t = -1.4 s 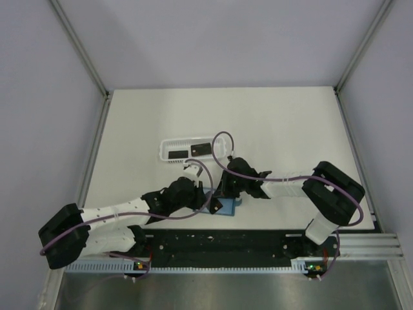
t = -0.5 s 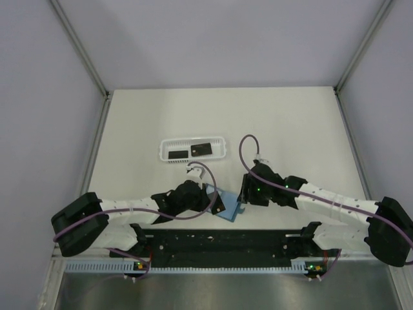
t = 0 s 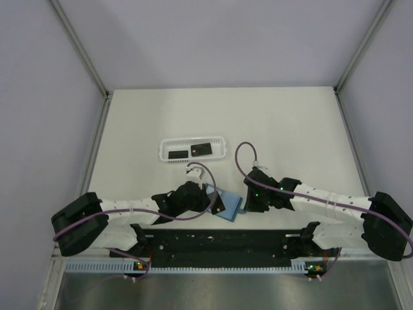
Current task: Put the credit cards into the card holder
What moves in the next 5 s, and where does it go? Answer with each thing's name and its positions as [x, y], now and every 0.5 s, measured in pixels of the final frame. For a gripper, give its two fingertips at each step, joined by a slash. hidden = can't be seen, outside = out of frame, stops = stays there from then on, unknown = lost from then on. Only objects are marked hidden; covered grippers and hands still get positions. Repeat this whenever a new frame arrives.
blue card holder: [222, 203] [224, 202] [227, 201] [229, 202] [229, 203] [229, 205] [229, 206] [229, 205] [229, 205] [231, 205] [233, 203]
black credit card: [216, 203] [219, 203] [222, 203] [225, 204] [226, 204] [227, 205] [228, 206] [226, 207] [224, 207] [225, 206] [228, 205]
robot's left gripper: [209, 201]/[210, 202] [209, 202]/[210, 202] [212, 206]/[214, 207] [219, 212]/[221, 213] [220, 212]/[222, 212] [221, 212]/[222, 212] [220, 212]/[222, 212] [220, 211]/[222, 212] [211, 209]/[217, 210] [206, 208]/[212, 210] [211, 207]/[216, 208]
robot's right gripper: [245, 209]/[247, 209] [250, 208]/[250, 208] [254, 198]/[254, 198] [250, 191]/[255, 191] [234, 184]/[241, 182] [226, 195]/[230, 193] [227, 198]/[231, 197] [229, 202]/[229, 202] [228, 203]/[228, 203] [228, 201]/[228, 201] [233, 200]/[233, 200]

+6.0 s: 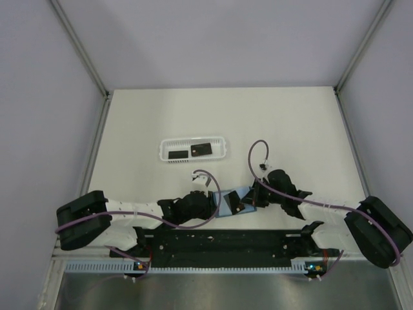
blue card holder: [235, 201] [236, 201] [236, 201] [236, 202] [237, 202] [237, 202] [237, 202] [237, 202] [237, 202] [245, 202] [253, 201]
black credit card: [234, 202] [234, 199] [231, 200] [227, 203] [227, 203] [227, 203] [227, 203] [227, 203] [227, 203] [235, 202] [243, 202]
robot's left gripper: [213, 208]/[218, 209] [213, 208]/[218, 209] [214, 208]/[219, 209] [214, 208]/[219, 209] [214, 208]/[219, 209] [214, 208]/[219, 209] [204, 209]/[211, 211] [201, 210]/[207, 211] stops
robot's right gripper: [241, 201]/[241, 201] [241, 197]/[241, 197] [237, 200]/[237, 200] [233, 204]/[233, 204] [229, 201]/[235, 202] [241, 190]/[253, 190] [235, 194]/[241, 194] [217, 197]/[220, 197] [205, 199]/[206, 198] [223, 199]/[224, 199] [222, 198]/[226, 198]

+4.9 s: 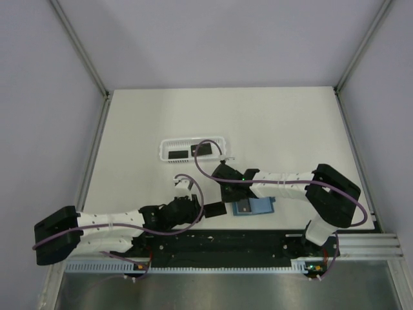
black credit card: [215, 210] [213, 214] [212, 218] [211, 222] [212, 223] [213, 223] [214, 223] [216, 215] [219, 197] [218, 189] [213, 192]
robot's left gripper: [199, 211]/[204, 211] [200, 211]/[204, 211] [199, 210]/[206, 211] [201, 212]/[207, 213] [201, 213]/[207, 214] [207, 211]/[213, 212] [207, 211]/[213, 212] [207, 211]/[212, 213] [193, 202]/[210, 204] [193, 184]/[205, 186] [203, 184]/[208, 187]
robot's right gripper: [223, 199]/[226, 199] [219, 199]/[219, 199] [216, 211]/[216, 211] [215, 216]/[215, 216] [222, 220]/[223, 219] [223, 226]/[233, 225] [218, 231]/[226, 232] [221, 230]/[221, 230] [223, 211]/[223, 211] [229, 196]/[229, 196] [223, 201]/[223, 201]

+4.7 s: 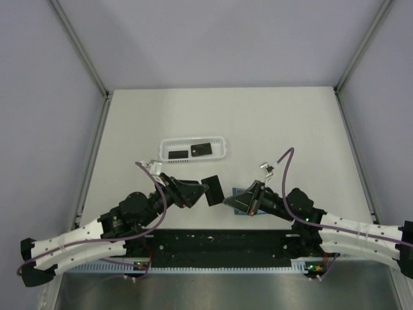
black credit card: [213, 191] [213, 193] [219, 200] [219, 200] [220, 200] [219, 198] [223, 203] [224, 204] [234, 200] [248, 195] [263, 189]
robot's left gripper: [198, 182]/[208, 185] [208, 186]/[208, 186] [215, 193]/[215, 193] [216, 194]/[216, 194] [216, 193]/[216, 193] [216, 191]/[216, 191] [221, 197]/[221, 197] [221, 197]/[221, 197] [214, 187]/[223, 197] [219, 185]/[232, 193] [234, 182]/[236, 183]
robot's right gripper: [223, 199]/[223, 199] [223, 202]/[223, 202] [227, 198]/[228, 193] [229, 199]/[231, 195] [227, 201]/[228, 198] [234, 197]/[236, 192] [228, 202]/[230, 198] [227, 202]/[228, 200] [244, 186]/[244, 186] [273, 183]/[273, 183] [269, 186]/[269, 186]

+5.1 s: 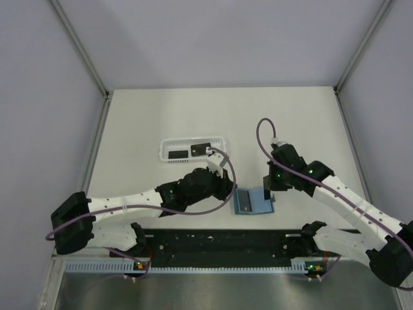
black credit card: [267, 188] [267, 190] [270, 193] [272, 196] [273, 198] [273, 200] [272, 197] [272, 194] [271, 197] stops
robot's left gripper: [236, 185]/[236, 185] [223, 186]/[237, 192] [239, 184]/[248, 189] [258, 197]/[260, 198] [267, 201]/[268, 201] [261, 206]/[262, 206] [252, 206]/[252, 206] [250, 205]/[250, 206] [262, 197]/[262, 197] [260, 202]/[260, 202] [252, 201]/[252, 201]
robot's right gripper: [268, 186]/[268, 186] [269, 189]/[269, 189] [271, 190]/[271, 190] [274, 193]/[274, 193] [275, 195]/[275, 195] [275, 197]/[275, 197] [275, 197]/[275, 197] [275, 193]/[275, 193] [272, 196]/[272, 196] stops

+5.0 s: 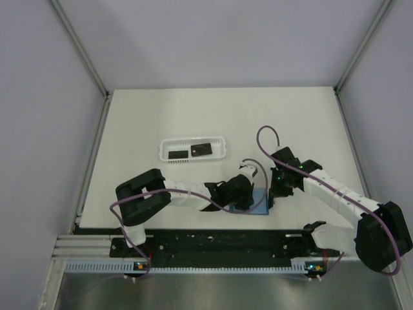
black credit card: [271, 198] [271, 198] [271, 198] [271, 198] [272, 198] [272, 198] [266, 190] [264, 199] stops
robot's left gripper: [252, 201]/[252, 201] [246, 201]/[246, 201] [257, 198]/[257, 198] [257, 203]/[257, 203] [253, 202]/[253, 202] [244, 203]/[244, 203] [244, 203]/[244, 203] [244, 203]/[244, 203] [241, 203]/[241, 203] [250, 202]/[250, 202] [256, 204]/[256, 204]
robot's right gripper: [272, 195]/[272, 195] [272, 195]/[272, 195] [273, 195]/[273, 195] [273, 196]/[273, 196] [273, 195]/[273, 195] [273, 195]/[273, 195] [268, 186]/[268, 186] [265, 199]/[265, 199] [268, 200]/[268, 200] stops

